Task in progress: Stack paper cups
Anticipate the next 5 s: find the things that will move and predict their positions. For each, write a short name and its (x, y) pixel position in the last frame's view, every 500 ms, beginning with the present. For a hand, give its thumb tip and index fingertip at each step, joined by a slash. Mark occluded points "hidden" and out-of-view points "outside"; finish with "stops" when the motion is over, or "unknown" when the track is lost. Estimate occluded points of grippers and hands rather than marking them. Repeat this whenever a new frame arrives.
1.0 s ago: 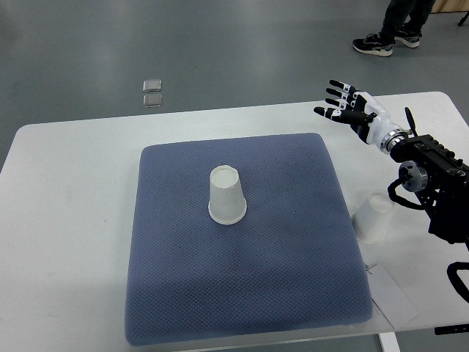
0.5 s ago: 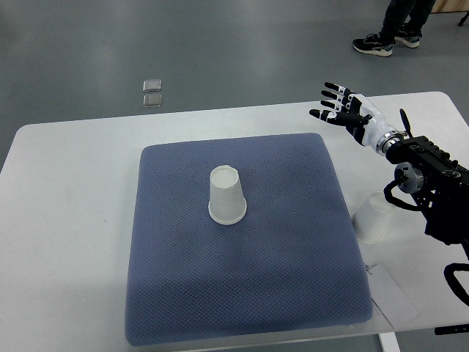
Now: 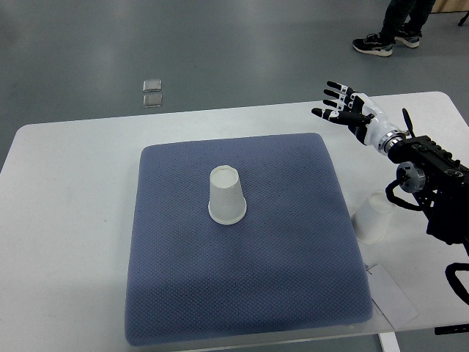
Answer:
white paper cup: (374, 217) (374, 217) (374, 217) (374, 217) (374, 217) (374, 217) (374, 217) (374, 217) (375, 218) (374, 205) (361, 177)
five-fingered robot hand: (312, 111)/(328, 83) (315, 107)/(327, 74) (318, 103)/(326, 65) (369, 107)/(359, 58) (424, 136)/(388, 87) (421, 180)/(373, 140) (408, 205)/(359, 169) (403, 222)/(355, 189) (398, 219)/(361, 197) (395, 202)/(365, 187) (383, 173)/(352, 159)

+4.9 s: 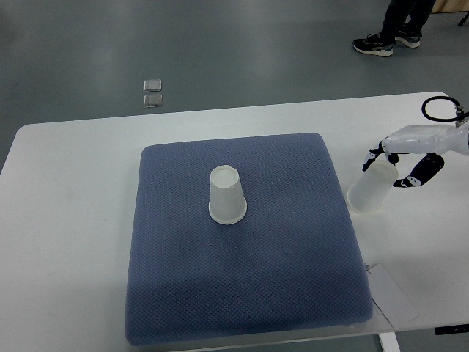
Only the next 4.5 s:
white paper cup: (372, 187) (315, 135) (268, 115) (235, 142) (219, 161) (228, 166) (226, 183) (226, 190) stops
five-fingered robot hand: (394, 184)/(364, 169) (339, 128)/(303, 116) (292, 105)/(252, 95) (255, 130)/(216, 125) (237, 149)/(198, 146) (244, 154)/(207, 152) (254, 167)/(198, 155) (278, 155)/(230, 135) (312, 127)/(290, 100) (345, 98)/(350, 65)

